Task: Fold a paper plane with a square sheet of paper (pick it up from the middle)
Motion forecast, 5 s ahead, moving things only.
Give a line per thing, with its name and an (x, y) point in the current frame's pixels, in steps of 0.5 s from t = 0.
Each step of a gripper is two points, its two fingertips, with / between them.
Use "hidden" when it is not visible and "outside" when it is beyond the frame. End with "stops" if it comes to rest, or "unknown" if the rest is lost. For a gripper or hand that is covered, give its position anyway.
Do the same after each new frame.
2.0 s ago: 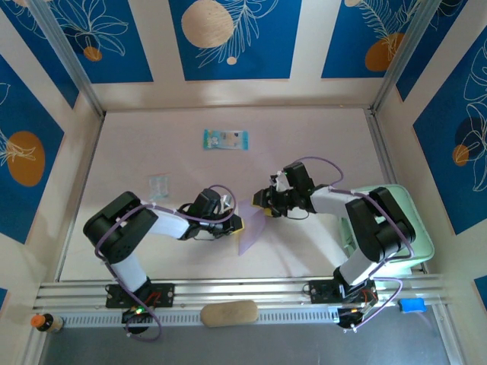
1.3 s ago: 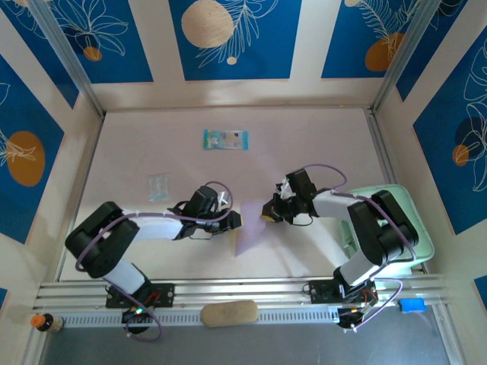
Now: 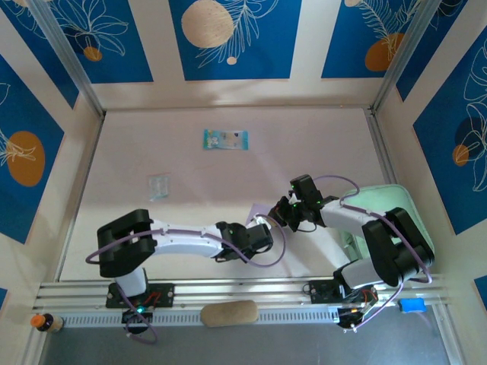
purple folded paper: (257, 224) (258, 224) (258, 224) (259, 224) (262, 224) stops
robot's left gripper: (243, 237)/(249, 244) (245, 238)/(248, 242) (245, 239)/(247, 241) (249, 242)/(249, 242) (254, 244)/(254, 244) (255, 243)/(256, 244) (260, 243)/(260, 243) (265, 244)/(265, 244) (265, 242)/(265, 242) stops
robot's right gripper: (269, 219)/(269, 219) (269, 219)/(269, 219) (269, 219)/(269, 219) (272, 211)/(279, 217) (281, 210)/(288, 216) (285, 220)/(292, 225) (278, 228)/(281, 230) (272, 229)/(275, 230) (269, 224)/(272, 225) (269, 221)/(271, 222) (265, 220)/(267, 222)

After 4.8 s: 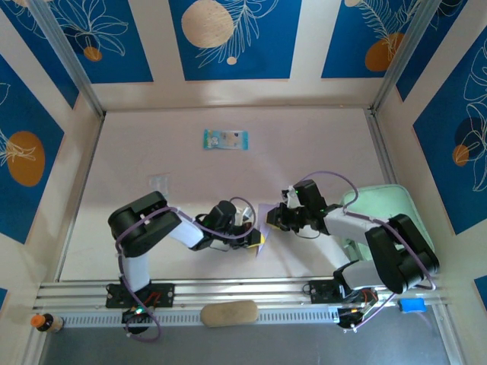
robot's left gripper: (263, 241)/(263, 241) (261, 240)/(261, 240) (260, 239)/(260, 239) (260, 239)/(260, 239) (260, 239)/(260, 239) (259, 239)/(261, 238) (257, 240)/(257, 240) (253, 242)/(253, 242) (251, 245)/(253, 244) (248, 247)/(250, 246) (247, 248)/(248, 248)

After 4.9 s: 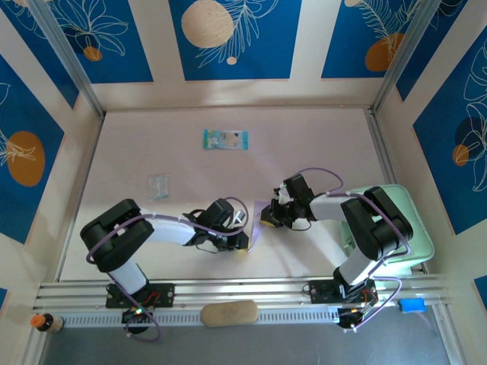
robot's left gripper: (247, 248)/(248, 248) (244, 245)/(245, 245) (265, 234)/(265, 234) (260, 241)/(260, 241) (253, 247)/(253, 247) (243, 253)/(243, 253) (259, 229)/(259, 229) (257, 229)/(257, 229) (253, 238)/(253, 238) stops

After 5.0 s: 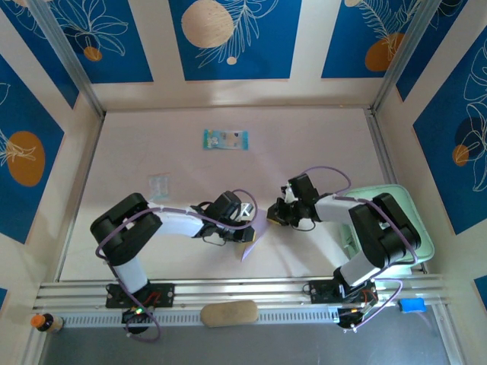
robot's left gripper: (253, 239)/(253, 239) (253, 239)/(253, 239) (252, 239)/(252, 239) (250, 240)/(250, 240) (249, 247)/(249, 247) stops
robot's right gripper: (269, 217)/(270, 218) (279, 210)/(280, 211) (270, 211)/(271, 212) (261, 228)/(261, 228) (261, 226)/(261, 226) (256, 226)/(256, 226) (254, 237)/(254, 237) (254, 233)/(254, 233) (260, 230)/(260, 230) (276, 212)/(276, 212) (274, 205)/(274, 205)

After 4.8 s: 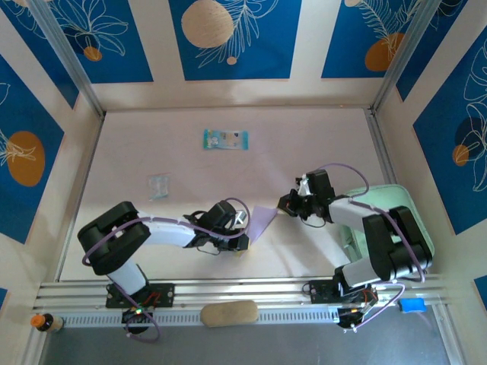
robot's left gripper: (248, 247)/(248, 247) (247, 247)/(247, 247) (257, 235)/(257, 235) (255, 242)/(255, 242) (249, 242)/(249, 242) (240, 231)/(241, 231) (235, 229)/(237, 229) (236, 235)/(242, 234) (242, 235)/(249, 234) (246, 236)/(252, 236) (249, 237)/(252, 237)
robot's right gripper: (278, 206)/(278, 206) (268, 217)/(268, 217) (271, 218)/(271, 218) (271, 218)/(271, 218) (271, 218)/(271, 218) (270, 211)/(270, 211) (271, 208)/(272, 208) (268, 223)/(270, 224) (266, 229)/(268, 230) (266, 235)/(267, 235) (264, 236)/(264, 237)

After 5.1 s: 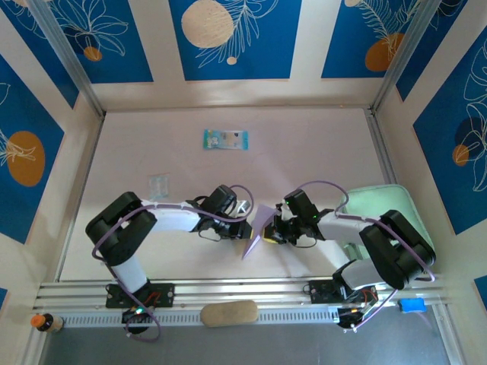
purple folded paper: (259, 225) (251, 218) (247, 218) (247, 222) stops
robot's left gripper: (250, 237)/(251, 237) (248, 228)/(248, 228) (242, 231)/(242, 231) (239, 230)/(244, 232) (238, 228)/(246, 230) (244, 222)/(251, 224) (241, 228)/(249, 230) (242, 232)/(249, 234) (244, 233)/(249, 235) stops
robot's right gripper: (264, 237)/(264, 237) (261, 225)/(268, 229) (249, 222)/(256, 226) (253, 229)/(253, 229) stops

